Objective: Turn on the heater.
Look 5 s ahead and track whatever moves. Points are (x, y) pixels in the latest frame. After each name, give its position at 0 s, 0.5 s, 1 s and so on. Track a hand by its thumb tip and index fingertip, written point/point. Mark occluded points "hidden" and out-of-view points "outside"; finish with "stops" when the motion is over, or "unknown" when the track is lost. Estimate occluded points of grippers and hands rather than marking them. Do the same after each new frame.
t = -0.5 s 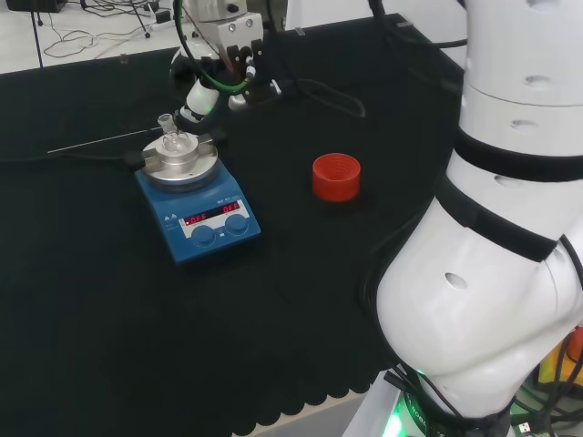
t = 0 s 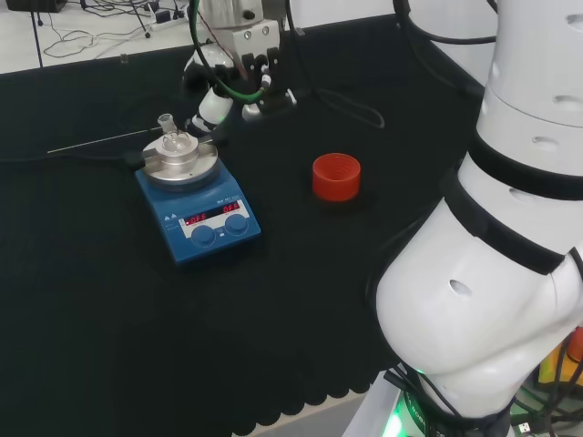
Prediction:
five-fingered robot hand: (192, 129)/(187, 93) (220, 147)/(211, 113) (248, 165)/(236, 134) (253, 191)/(238, 164) (234, 226)/(212, 204) (227, 244)/(200, 223) (229, 246)/(200, 225) (232, 245)/(204, 224) (235, 245)/(206, 225) (233, 247)/(205, 227) (228, 249)/(201, 230)

